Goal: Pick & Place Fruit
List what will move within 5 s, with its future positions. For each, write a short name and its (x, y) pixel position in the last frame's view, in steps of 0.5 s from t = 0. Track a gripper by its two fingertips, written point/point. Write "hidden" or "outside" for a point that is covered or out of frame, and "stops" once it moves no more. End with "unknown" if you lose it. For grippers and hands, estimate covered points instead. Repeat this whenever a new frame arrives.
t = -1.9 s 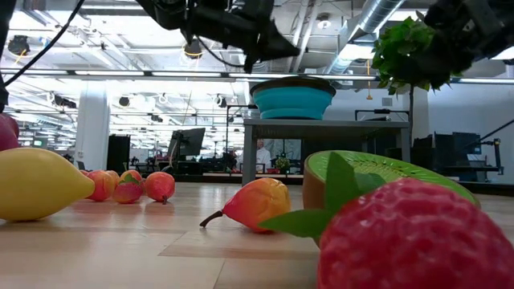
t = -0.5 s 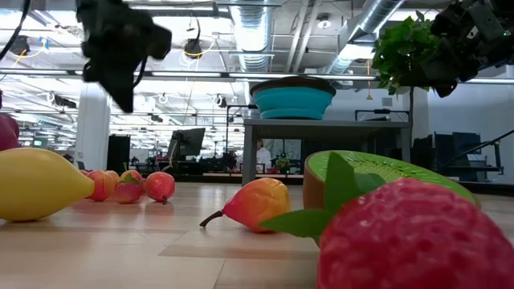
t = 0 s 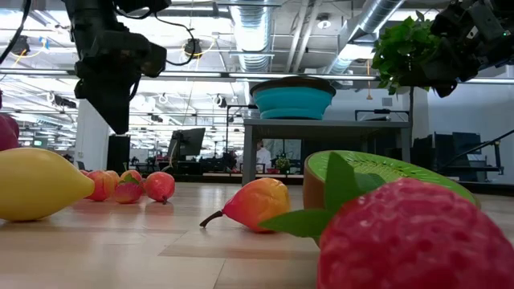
small red strawberry: hidden hidden hidden hidden hidden hidden hidden (206, 137) (250, 76) (278, 39) (288, 51)
robot's left gripper: (122, 134)/(125, 133) (132, 135)/(140, 132) (127, 165)/(134, 161) (124, 173)/(131, 170) (127, 172)/(130, 171) (129, 171)/(129, 171) (147, 164)/(147, 164) (194, 124)/(194, 124) (244, 66)/(244, 66) (262, 24)/(262, 24) (280, 51)/(280, 51)

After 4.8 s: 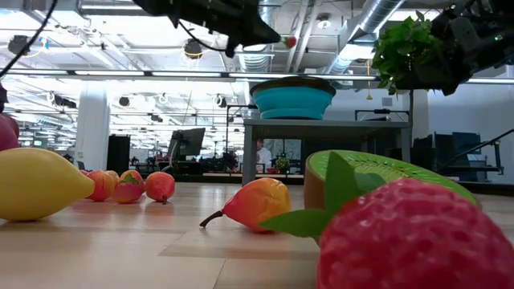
small red strawberry: (290, 42) (284, 65) hidden hidden hidden hidden hidden hidden hidden hidden hidden
robot's left gripper: (280, 40)/(280, 40) (275, 63)/(275, 63) (271, 79)/(271, 79) (269, 78)/(275, 73) (274, 33)/(275, 31) (271, 26)/(271, 26) (231, 54)/(231, 53) (171, 111)/(171, 111) (135, 131)/(135, 131) (131, 141)/(132, 132) (141, 143)/(136, 134)
robot's right gripper: (396, 88)/(396, 88) (396, 89)/(396, 89) (396, 90)/(396, 90) (396, 90)/(396, 90) (396, 90)/(396, 90) (396, 90)/(396, 90) (399, 96)/(399, 96) stops

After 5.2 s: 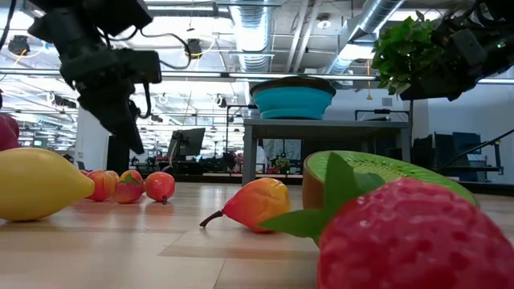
orange-red pear: (132, 181) (132, 181) (132, 181) (131, 181) (149, 166) (180, 141) (210, 115) (241, 72) (257, 32) (261, 17) (266, 29)
robot's left gripper: (141, 155)/(137, 148) (137, 183)/(132, 183) (136, 193)/(130, 194) (137, 193)/(133, 194) (136, 193)/(134, 193) (141, 192)/(138, 191) (207, 145)/(208, 138) (252, 77)/(254, 64) (269, 28)/(272, 16) (265, 21)/(269, 12) (272, 31)/(277, 24)

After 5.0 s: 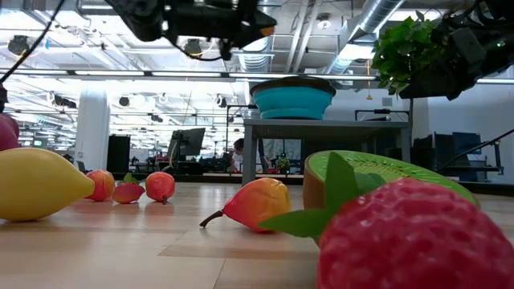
orange-red pear: (266, 29) (279, 59) (279, 71) hidden hidden hidden hidden hidden hidden hidden hidden
robot's left gripper: (272, 31)/(277, 24) (284, 61)/(290, 56) (284, 76)/(291, 70) (283, 77)/(293, 69) (289, 61)/(293, 56) (289, 57)/(293, 53) (306, 33)/(309, 28) outside (199, 29)/(199, 23) (193, 54)/(193, 54) (212, 40)/(212, 40)

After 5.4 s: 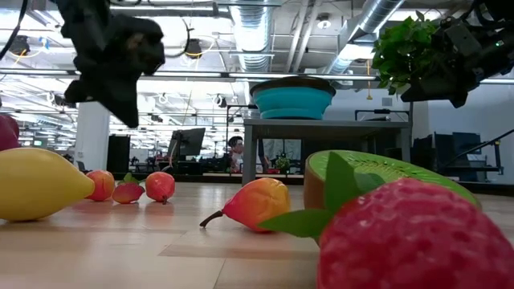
robot's left gripper: (135, 128)/(135, 128) (133, 133)/(133, 133) (125, 139)/(137, 129) (122, 142)/(139, 129) (98, 175)/(120, 161) (88, 194)/(112, 181) (91, 193)/(108, 184) (96, 191)/(105, 186) (93, 191)/(103, 186) (94, 191)/(103, 186) (98, 189)/(108, 183)

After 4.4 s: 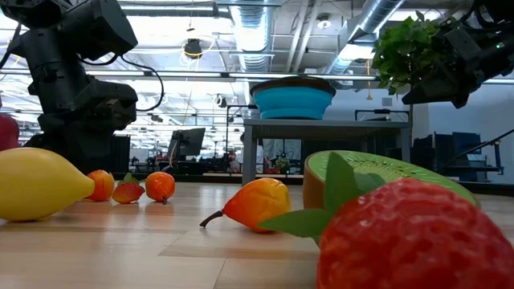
yellow-orange pear: (100, 182) (101, 183) (104, 181) (115, 171) (162, 132) (214, 48) (222, 27) (263, 35) (275, 47) (288, 59) (298, 68)
robot's left gripper: (94, 191)/(103, 186) (97, 190)/(106, 184) (103, 187)/(113, 180) (113, 181)/(122, 173) (163, 141)/(171, 128) (218, 56)/(220, 42) (227, 32)/(229, 22) (266, 38)/(270, 30) (295, 48)/(300, 42) (300, 67)/(305, 63) (297, 70)/(305, 65)

